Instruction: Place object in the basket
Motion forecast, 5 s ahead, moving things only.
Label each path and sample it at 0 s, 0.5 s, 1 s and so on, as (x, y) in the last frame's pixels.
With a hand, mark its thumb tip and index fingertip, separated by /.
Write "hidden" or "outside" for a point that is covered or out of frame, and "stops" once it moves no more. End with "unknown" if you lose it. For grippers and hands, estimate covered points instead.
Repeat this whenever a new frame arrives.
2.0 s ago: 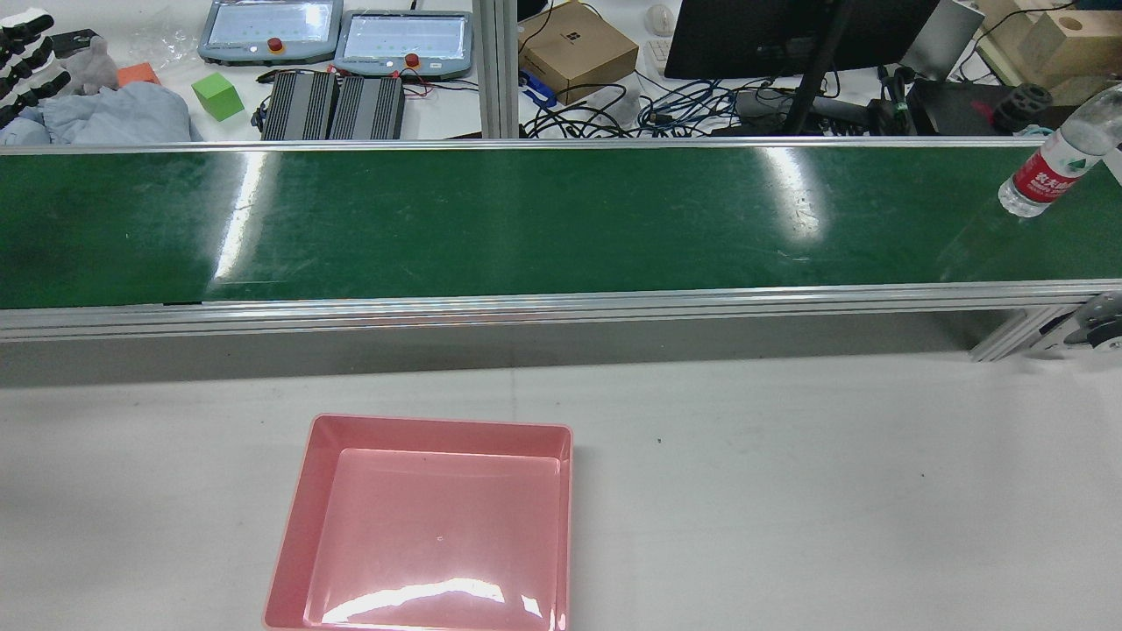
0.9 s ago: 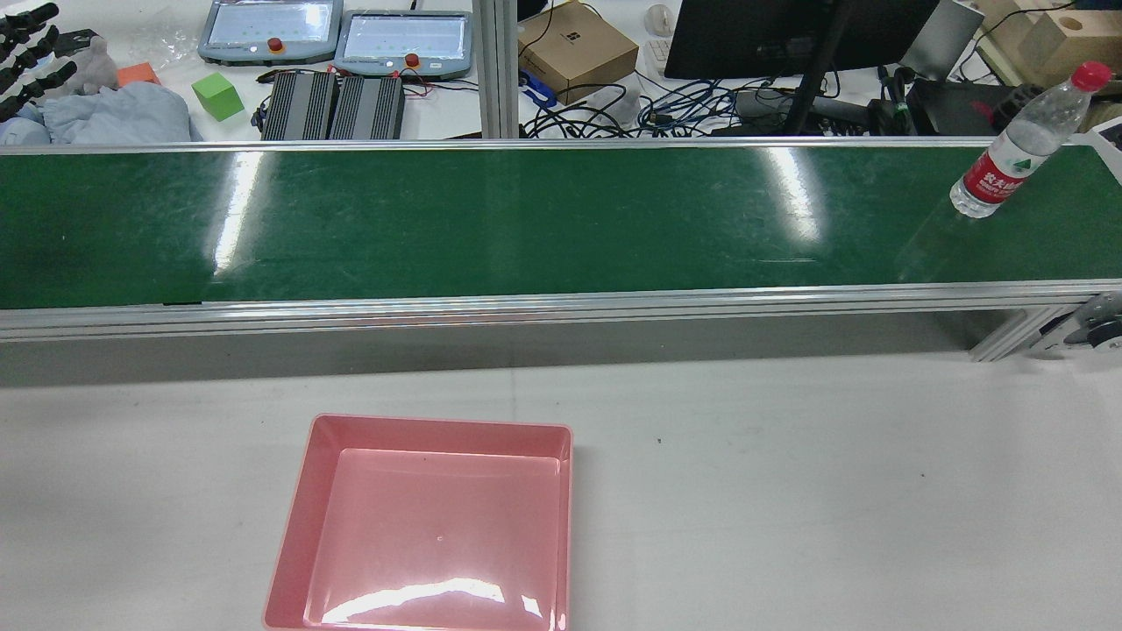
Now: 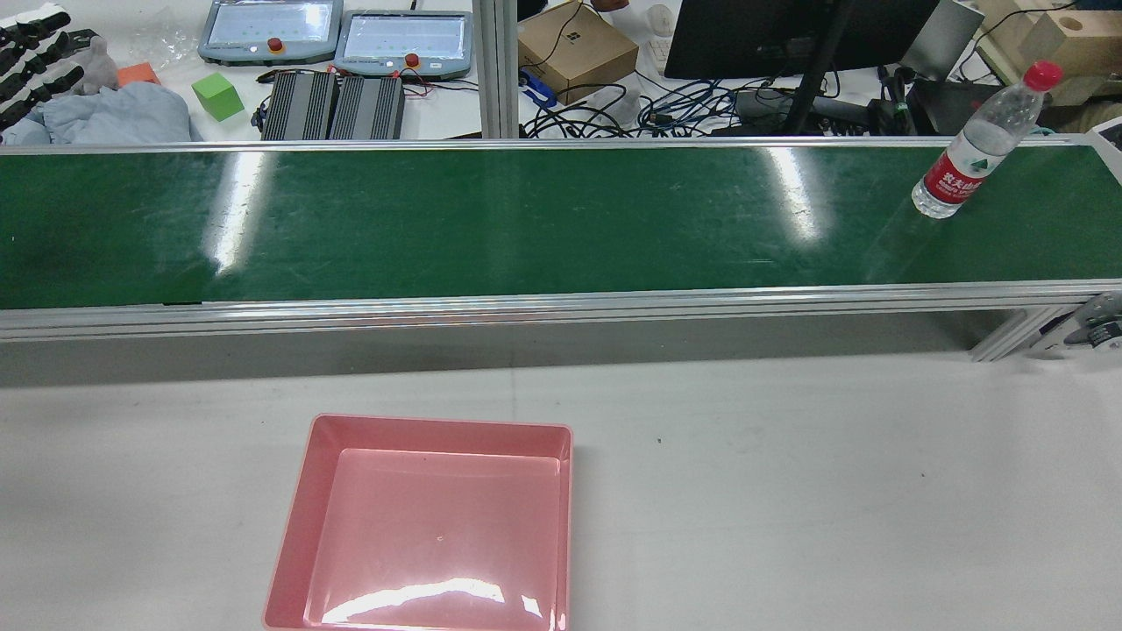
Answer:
clear water bottle with red cap and label: (980, 146) (956, 146) (932, 146) (907, 146) (883, 145) (859, 144) (833, 144) (807, 144) (781, 144) (756, 144) (730, 144)
five-fingered robot hand: (0, 156)/(68, 18) (2, 156)/(74, 19) (5, 156)/(77, 21) (7, 160)/(81, 22) (13, 165)/(82, 22) (23, 170)/(82, 20) (24, 171)/(82, 21) (22, 170)/(81, 24) (32, 175)/(91, 32) (48, 184)/(107, 43) (58, 192)/(117, 53)

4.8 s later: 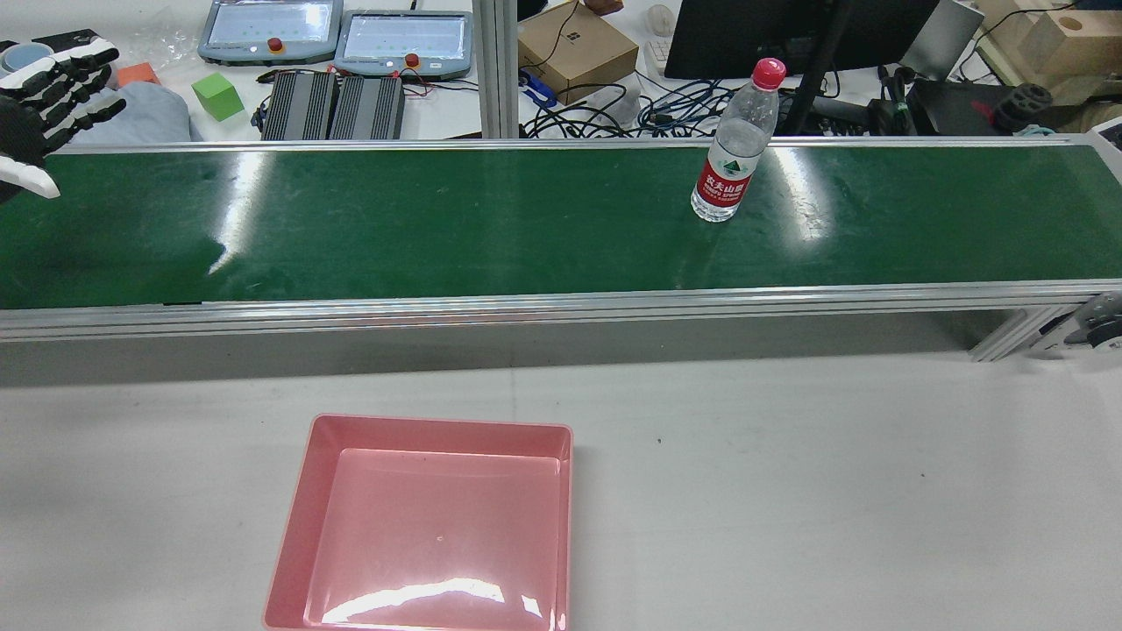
clear water bottle with red cap and label: (738, 144) (712, 144) (683, 144) (656, 144) (629, 144) (603, 144) (575, 144) (547, 144) (518, 144) (491, 144) (464, 144)
five-fingered robot hand: (56, 193)/(117, 53) (61, 191)/(117, 53) (63, 192)/(119, 56) (71, 197)/(127, 63) (77, 198)/(133, 66) (79, 196)/(136, 62) (86, 191)/(139, 55) (115, 164)/(155, 30) (156, 164)/(181, 32) (200, 179)/(219, 51) (226, 189)/(242, 60)

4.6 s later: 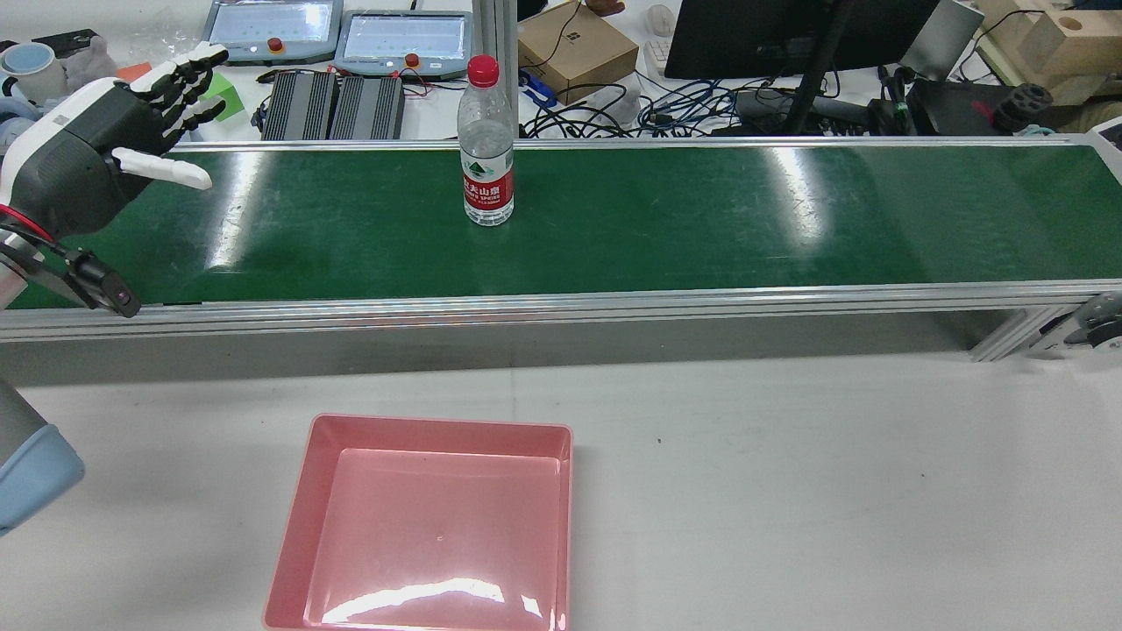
clear water bottle with red cap and label: (486, 144) (459, 144) (432, 144) (405, 144) (376, 144) (347, 144) (323, 145) (301, 147) (291, 145) (287, 140) (323, 200)
five-fingered robot hand: (209, 182)/(226, 54) (230, 191)/(245, 62) (251, 199)/(264, 69) (272, 208)/(283, 77) (292, 200)/(302, 71) (313, 193)/(307, 75) (326, 181)/(313, 96) (335, 164)/(324, 123) (336, 155)/(330, 134) (332, 149)/(333, 135) (367, 213)/(377, 195)

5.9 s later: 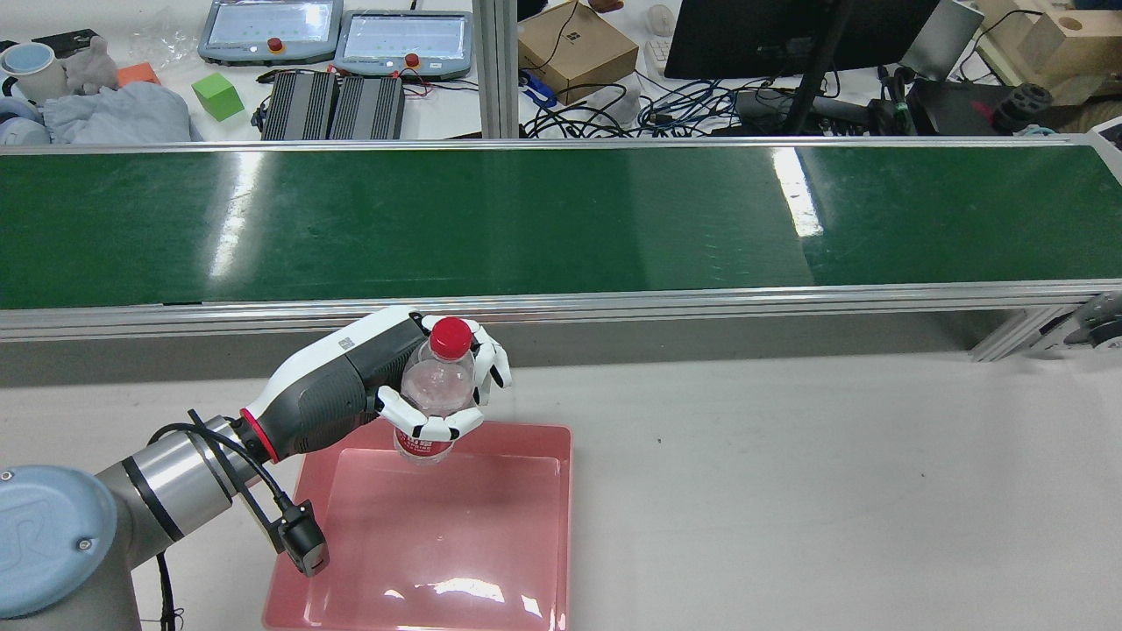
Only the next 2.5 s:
clear water bottle with red cap and label: (437, 389) (421, 428) (412, 456) (405, 460) stops
five-fingered robot hand: (480, 415)/(507, 380) (461, 455)/(500, 373) (397, 512)/(468, 387) (286, 527)/(403, 376) (226, 519)/(361, 355) (207, 514)/(345, 344)

